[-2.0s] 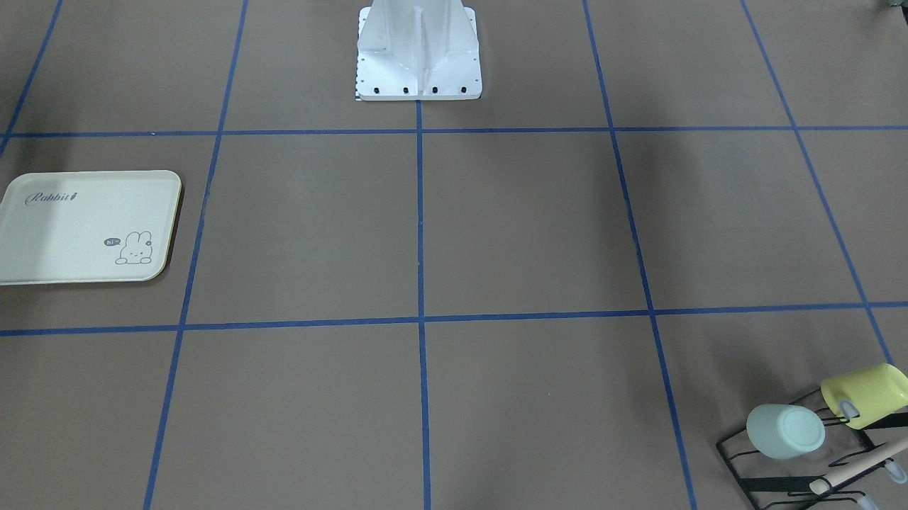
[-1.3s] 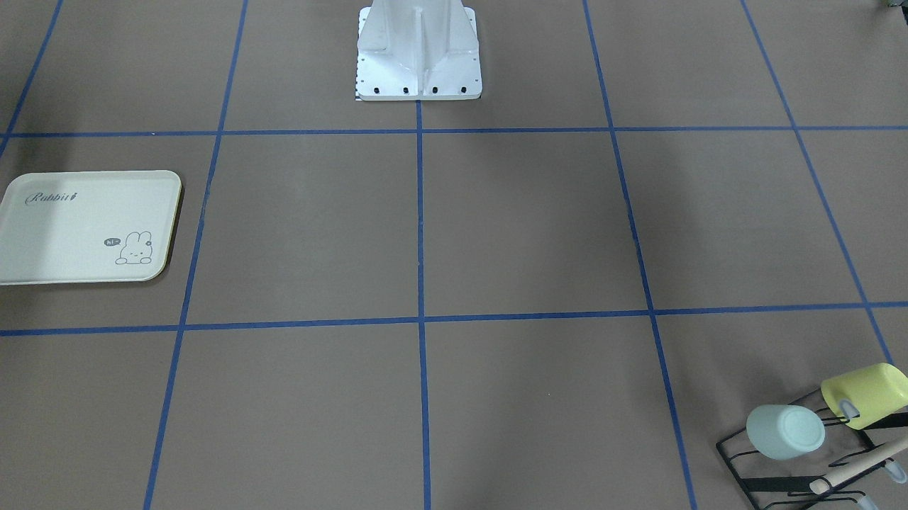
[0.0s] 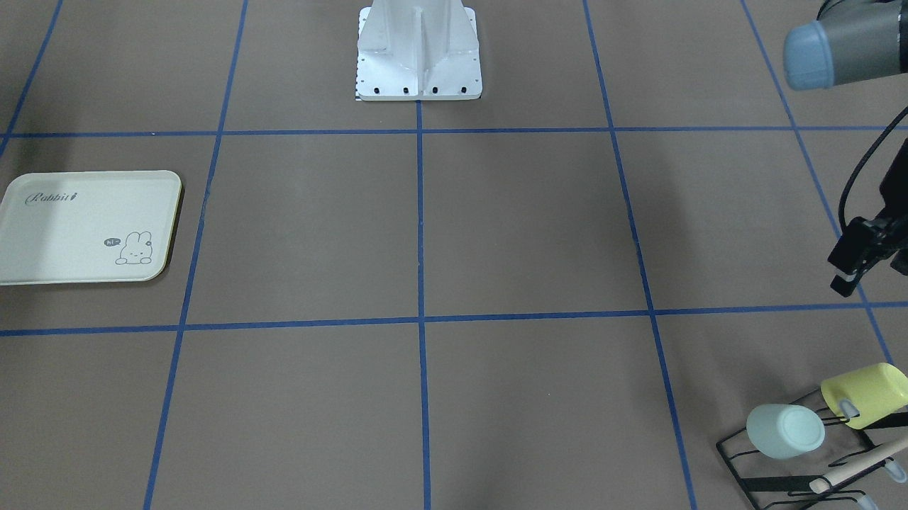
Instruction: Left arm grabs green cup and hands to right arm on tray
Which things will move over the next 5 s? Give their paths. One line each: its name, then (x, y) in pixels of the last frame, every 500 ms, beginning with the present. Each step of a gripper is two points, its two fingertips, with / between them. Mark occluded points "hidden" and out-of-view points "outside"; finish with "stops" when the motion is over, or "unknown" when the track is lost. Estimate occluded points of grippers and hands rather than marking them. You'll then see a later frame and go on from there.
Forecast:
pale green cup: (785, 431) (785, 431) (785, 431) (785, 431) (785, 431) (785, 432) (786, 433) (805, 441) (812, 443) (804, 438) (797, 433)
robot's left gripper: (895, 271)/(840, 289) (842, 346)/(792, 377) (805, 391)/(756, 423) (809, 398)/(760, 430) (815, 403)/(766, 436) (814, 411)/(766, 444) (815, 414)/(771, 444) (827, 427)/(794, 450) (891, 436)/(857, 463) outside (845, 409)/(829, 438)

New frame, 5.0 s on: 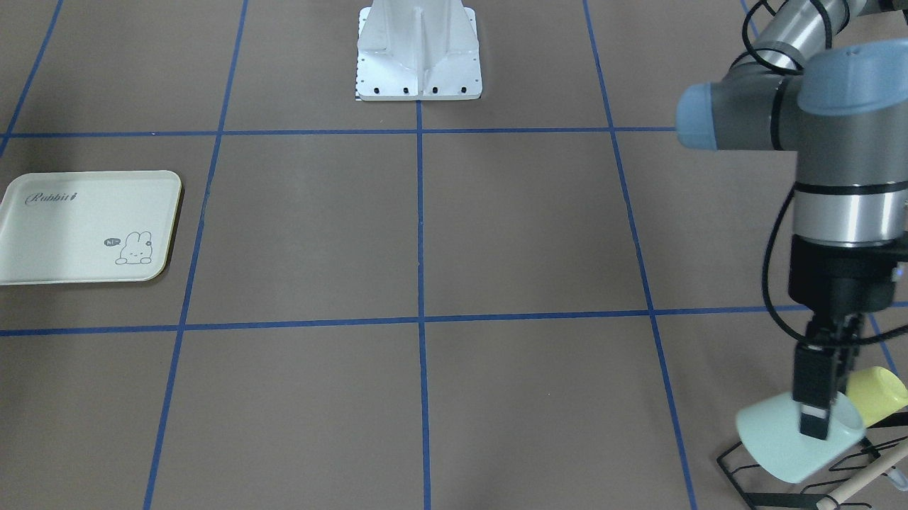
pale green cup: (797, 433) (758, 327) (720, 236) (683, 184) (627, 136) (556, 92) (486, 48) (461, 36) (457, 37) stops
robot's left gripper: (845, 409)/(829, 438) (757, 300)/(752, 317) (745, 217)/(754, 225) (695, 171)/(721, 170) (636, 130)/(657, 128) (538, 50)/(537, 48) (500, 32)/(499, 34) (487, 40)/(486, 44) (483, 40)/(482, 45) (482, 40)/(480, 45) (477, 41)/(473, 47)
robot's right gripper: outside outside (55, 263)/(10, 279) (183, 209)/(162, 236) (270, 121)/(274, 165) (311, 71)/(324, 124) (341, 58)/(354, 110) (353, 53)/(365, 105) (367, 50)/(375, 100) (381, 53)/(381, 106) (386, 67)/(381, 121)

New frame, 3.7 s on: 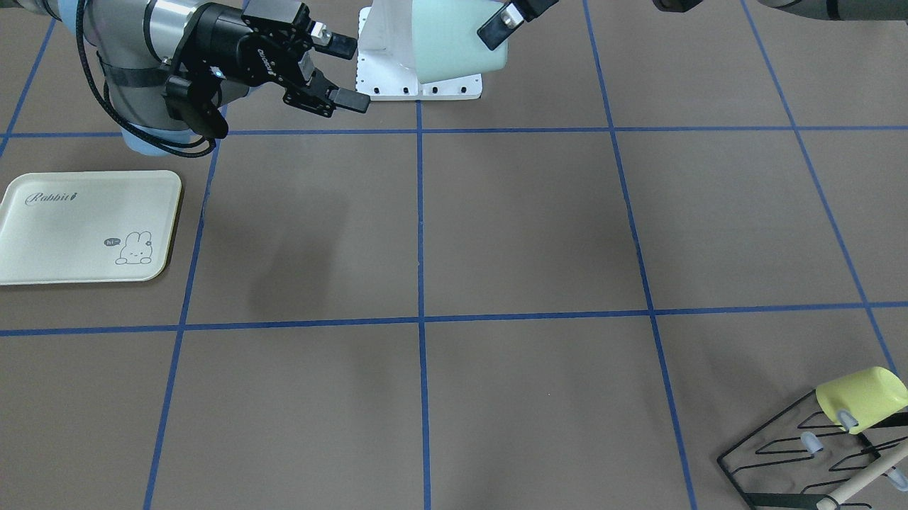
pale green cup: (458, 37) (455, 37) (452, 38) (448, 38) (436, 33) (434, 35) (433, 37) stops
robot's left gripper: (485, 40)/(484, 44) (483, 41)/(480, 45) (482, 41)/(479, 46) (470, 39)/(464, 45) (464, 37)/(458, 43) (464, 41)/(458, 48) (462, 43)/(456, 50) (461, 43)/(454, 51) stops
robot's right gripper: (358, 53)/(369, 103) (376, 45)/(380, 97) (382, 64)/(378, 118) (388, 66)/(383, 121) (390, 65)/(384, 120) (395, 64)/(389, 116) (399, 63)/(393, 112) (404, 61)/(399, 104) (409, 56)/(405, 98) (412, 57)/(408, 91) (413, 57)/(410, 86)

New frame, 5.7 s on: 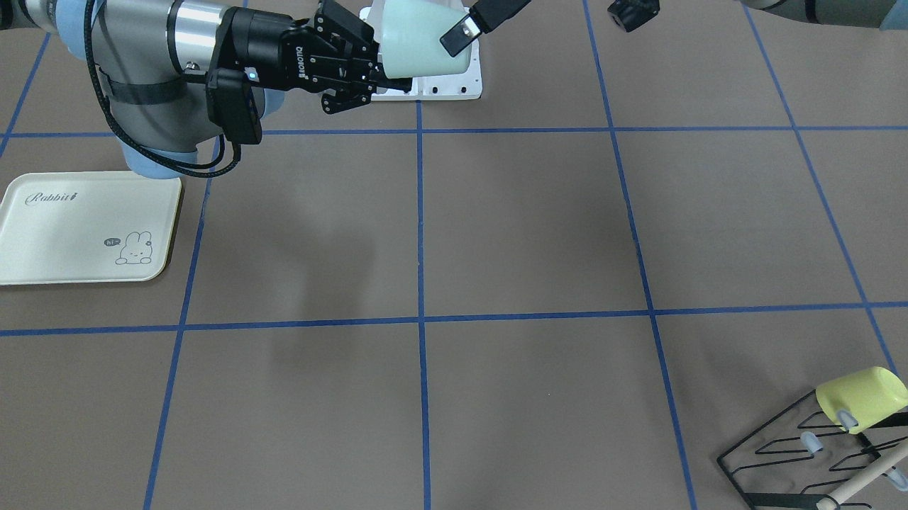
pale green cup: (424, 35) (431, 47) (424, 73) (382, 133) (340, 194) (242, 238) (143, 281) (60, 282) (23, 238) (45, 227) (67, 217)
robot's left gripper: (453, 43)/(446, 50) (453, 41)/(446, 48) (461, 34)/(451, 43) (462, 36)/(452, 44) (470, 46)/(454, 47) (528, 100)/(500, 88) (661, 166)/(618, 160) (827, 188)/(761, 184) (893, 181)/(822, 177) stops
robot's right gripper: (414, 66)/(412, 81) (413, 72)/(412, 82) (411, 78)/(411, 80) (393, 100)/(393, 101) (311, 205)/(310, 206) (183, 277)/(182, 278) (87, 311)/(85, 312) outside outside (22, 225)/(20, 226) (39, 223)/(37, 224)

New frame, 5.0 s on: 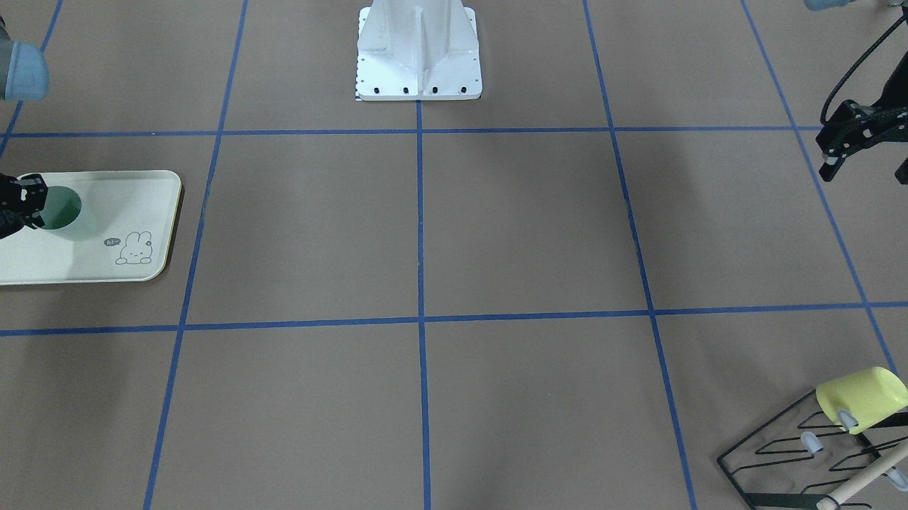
robot's left gripper: (894, 181)/(825, 178) (894, 181)/(825, 177) (905, 177)/(836, 174) outside/(907, 158) outside outside outside outside stops
robot's right gripper: (39, 223)/(37, 224) (55, 217)/(35, 227) (26, 197)/outside outside outside outside outside outside outside outside outside

